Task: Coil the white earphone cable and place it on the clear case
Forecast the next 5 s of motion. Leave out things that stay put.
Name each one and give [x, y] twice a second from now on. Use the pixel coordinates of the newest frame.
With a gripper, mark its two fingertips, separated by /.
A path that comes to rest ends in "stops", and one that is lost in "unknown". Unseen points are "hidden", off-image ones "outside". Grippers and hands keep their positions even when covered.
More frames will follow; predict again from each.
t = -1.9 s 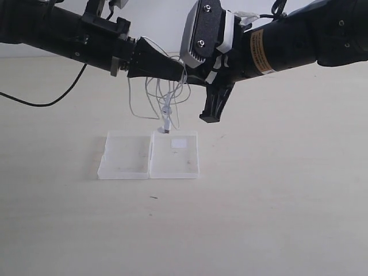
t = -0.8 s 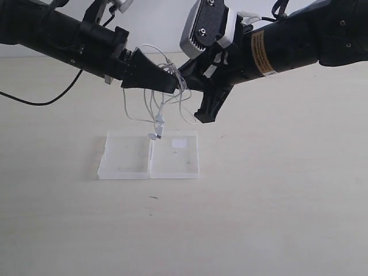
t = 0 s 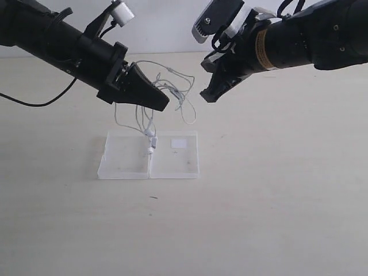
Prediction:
white wired earphones: [159, 105] [156, 120] [141, 118] [144, 132] [150, 147] [152, 147] [153, 142] [153, 143] stops
robot's left gripper: [169, 106]/[169, 106] [165, 123]/[165, 124] [147, 123]/[147, 123] [148, 133]/[148, 134] [151, 157]/[151, 157] [153, 148]/[154, 148] [157, 140]/[157, 140] [155, 145]/[156, 145] [155, 141]/[157, 153] [154, 137]/[157, 158] [154, 138]/[157, 159]
robot's right gripper: [204, 67]/[206, 64] [232, 44]/[235, 42] [246, 32]/[249, 30] outside outside outside outside outside outside outside [189, 73]/[204, 56]

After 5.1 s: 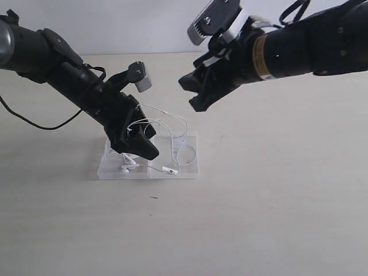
robot's left gripper: [154, 137]/[157, 159] [155, 138]/[156, 160] [159, 137]/[159, 160] [160, 137]/[160, 159] [160, 134]/[162, 156] [159, 130]/[162, 153] [158, 129]/[161, 152] [158, 123]/[162, 145] [157, 115]/[162, 137] [158, 107]/[163, 129] [156, 96]/[163, 116]
robot's right gripper: [180, 85]/[195, 67] [168, 112]/[177, 92] [160, 119]/[168, 99] [162, 107]/[166, 99] [158, 103]/[158, 103] [160, 103]/[160, 103] [163, 112]/[164, 111] [162, 111]/[162, 111] [162, 127]/[163, 126] [161, 128]/[162, 127] [160, 131]/[161, 131]

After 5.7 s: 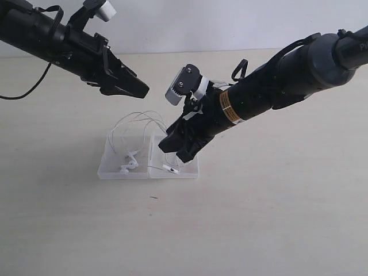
robot's left gripper: [136, 81]/[149, 95] [136, 81]/[149, 95] [136, 81]/[149, 95] [136, 81]/[149, 95] [136, 81]/[149, 94] [137, 79]/[150, 92] [146, 78]/[146, 78] [107, 36]/[107, 37] [56, 64]/[56, 64] outside outside
robot's right gripper: [163, 148]/[171, 134] [157, 150]/[166, 139] [158, 158]/[167, 149] [162, 158]/[176, 145] [163, 150]/[180, 134] [178, 138]/[200, 118] [197, 86]/[207, 80] [240, 68]/[240, 68] stops

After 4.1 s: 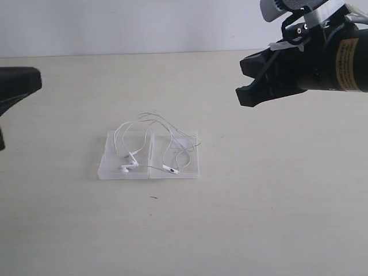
robot's left gripper: [43, 78]/[43, 79] outside outside outside outside outside stops
robot's right gripper: [240, 68]/[240, 68] [240, 68]/[240, 68] [239, 67]/[239, 67] [239, 67]/[239, 67] [239, 67]/[239, 67] [239, 67]/[239, 67] [243, 53]/[244, 53] outside outside outside outside

